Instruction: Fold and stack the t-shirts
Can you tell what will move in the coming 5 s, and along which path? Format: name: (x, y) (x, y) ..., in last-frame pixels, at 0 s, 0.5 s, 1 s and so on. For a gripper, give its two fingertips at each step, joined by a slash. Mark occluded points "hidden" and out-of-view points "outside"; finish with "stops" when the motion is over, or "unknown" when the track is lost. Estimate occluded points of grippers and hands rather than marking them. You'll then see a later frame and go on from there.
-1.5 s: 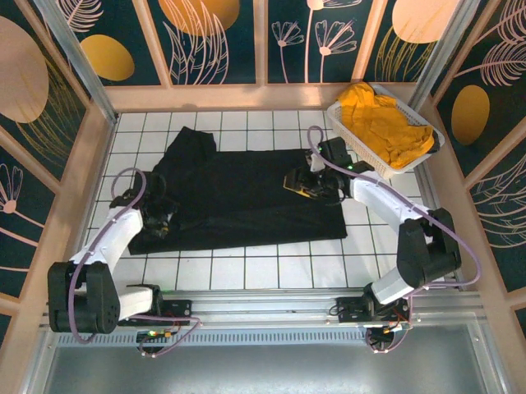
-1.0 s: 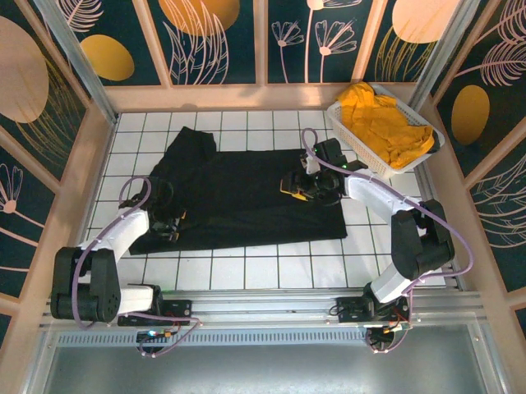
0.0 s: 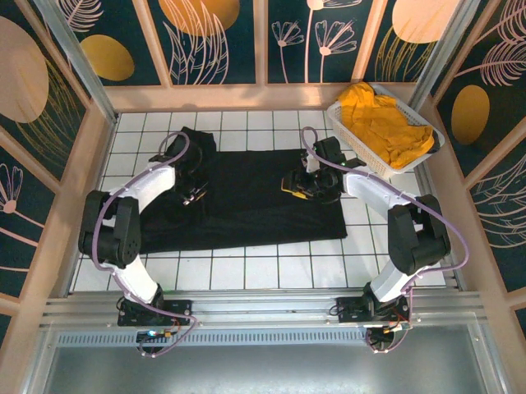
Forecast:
black t-shirt: (232, 199) (232, 199) (232, 199) (232, 199) (232, 199) (232, 199) (230, 201) (227, 206) (224, 212) stops
left gripper: (197, 201)/(206, 191) (189, 201)/(197, 192) (180, 200)/(188, 192) (172, 199)/(178, 192) (173, 187)/(180, 179) (170, 191)/(178, 182) (166, 193)/(174, 182) (163, 175)/(171, 163) (160, 157)/(169, 145) (167, 149)/(177, 138) (173, 148)/(180, 141)
right gripper: (300, 196)/(283, 188) (297, 196)/(280, 189) (294, 197)/(277, 190) (291, 197)/(275, 190) (293, 196)/(276, 189) (305, 197)/(290, 190) (316, 194)/(305, 187) (310, 179)/(298, 172) (304, 164)/(292, 157) (300, 153)/(287, 146) (302, 156)/(287, 149)

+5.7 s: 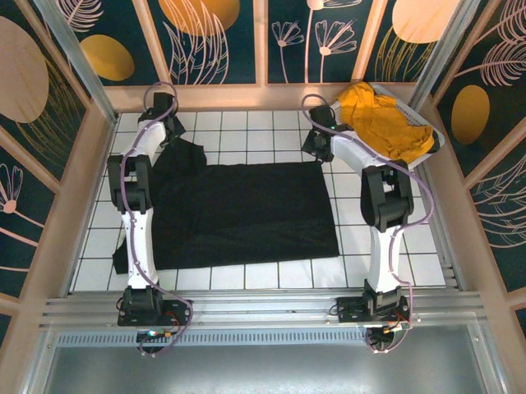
black t-shirt: (223, 213) (223, 212) (223, 212) (224, 211) (227, 212) (226, 227) (226, 229) (226, 230) (225, 231) stops
left gripper: (173, 141)/(178, 137) (173, 139)/(178, 135) (173, 137)/(178, 134) (165, 151)/(171, 147) (155, 174)/(161, 169) (142, 230)/(147, 225) (139, 241)/(144, 236) (144, 254)/(149, 249) (141, 255)/(145, 250) (136, 255)/(142, 250) (139, 259)/(146, 255)
right gripper: (317, 159)/(305, 151) (318, 164)/(308, 157) (318, 167)/(310, 162) (319, 164)/(312, 160) (321, 165)/(315, 162) (330, 197)/(324, 193) (331, 199)/(325, 195) (332, 215)/(325, 210) (331, 218)/(325, 213) stops

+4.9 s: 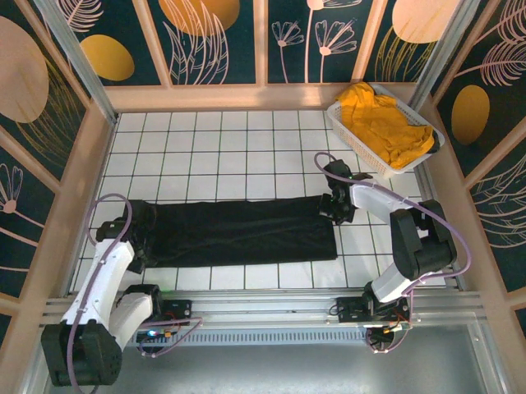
black t-shirt: (224, 234) (223, 234) (222, 235) (222, 222) (223, 207) (224, 198) stops
left gripper: (139, 263)/(145, 260) (139, 240)/(149, 234) (140, 216)/(152, 207) (147, 209)/(160, 197) (157, 200)/(172, 184) (167, 198)/(182, 180) (174, 209)/(189, 191) (183, 223)/(198, 209) (188, 230)/(203, 219) (174, 232)/(186, 221) (157, 233)/(165, 223)
right gripper: (330, 218)/(323, 213) (325, 215)/(316, 210) (321, 212)/(309, 206) (313, 198)/(299, 192) (304, 180)/(288, 173) (293, 171)/(276, 164) (285, 175)/(267, 169) (286, 179)/(269, 173) (289, 186)/(272, 179) (286, 187)/(269, 181) (283, 188)/(265, 182)

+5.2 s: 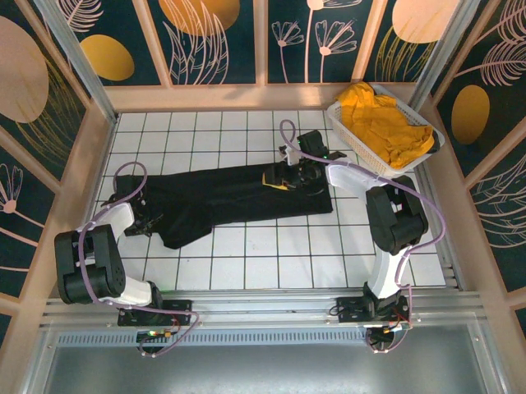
black t-shirt: (224, 200) (225, 199) (225, 198) (226, 197) (225, 196) (224, 196) (224, 196) (227, 192) (236, 186) (249, 188) (263, 189)
left gripper: (150, 233)/(157, 223) (146, 219)/(153, 210) (142, 204)/(149, 196) (140, 196)/(148, 188) (147, 199)/(157, 188) (156, 203)/(166, 189) (163, 207)/(171, 194) (167, 201)/(174, 188) (181, 187)/(189, 175) (203, 187)/(212, 177) (226, 188)/(236, 179)
right gripper: (281, 188)/(264, 182) (282, 187)/(265, 182) (283, 187)/(266, 181) (287, 185)/(271, 179) (302, 178)/(290, 172) (313, 182)/(303, 177) (314, 186)/(305, 181) (315, 178)/(306, 173) (321, 194)/(311, 189) (324, 214)/(311, 208) (327, 233)/(311, 228)

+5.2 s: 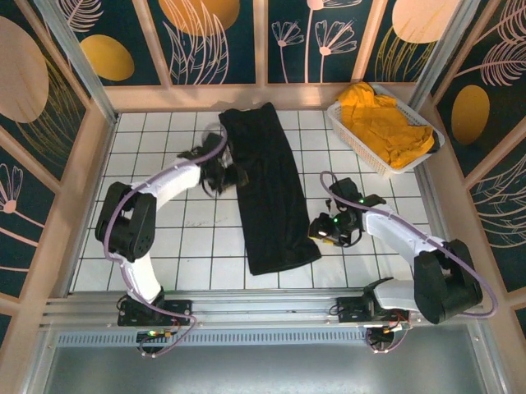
black t-shirt: (269, 190) (268, 190) (267, 190) (266, 186) (263, 177) (260, 168) (260, 163) (260, 163) (258, 166) (256, 170) (254, 162)
left gripper: (235, 188)/(246, 180) (240, 218)/(250, 212) (245, 249)/(254, 245) (245, 255)/(254, 252) (240, 227)/(249, 223) (233, 201)/(244, 194) (222, 197)/(241, 182) (224, 224)/(241, 207) (231, 223)/(243, 211) (233, 221)/(240, 215) (225, 196)/(232, 190)
right gripper: (328, 241)/(311, 236) (324, 247)/(310, 243) (321, 253)/(310, 251) (315, 244)/(306, 242) (305, 213)/(297, 210) (297, 183)/(287, 179) (300, 172)/(282, 165) (314, 204)/(294, 196) (307, 208)/(292, 202) (300, 209)/(292, 206) (297, 184)/(288, 180)

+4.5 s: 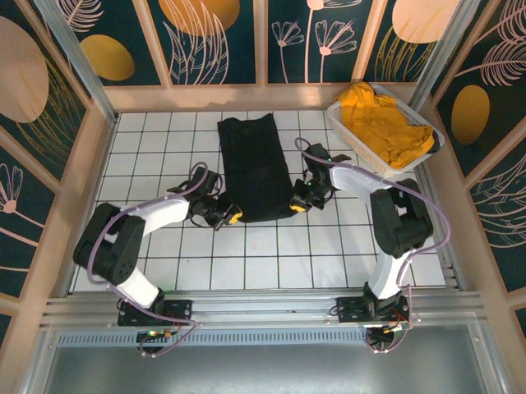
black t-shirt: (256, 170) (254, 162) (249, 149) (249, 148) (249, 148) (249, 148) (246, 146) (231, 140) (172, 140) (145, 144) (145, 144)
left gripper: (233, 221)/(240, 215) (225, 196)/(232, 190) (218, 137)/(224, 130) (209, 151)/(219, 133) (223, 162)/(231, 141) (242, 171)/(247, 151) (255, 178)/(258, 158) (241, 171)/(243, 158) (184, 169)/(185, 158) (149, 172)/(153, 158) (138, 168)/(147, 144)
right gripper: (300, 209)/(292, 206) (297, 184)/(288, 180) (281, 126)/(274, 121) (295, 141)/(281, 131) (305, 152)/(289, 141) (313, 162)/(298, 151) (321, 170)/(304, 159) (323, 171)/(306, 160) (322, 169)/(306, 159) (320, 163)/(302, 151) (322, 157)/(302, 142)

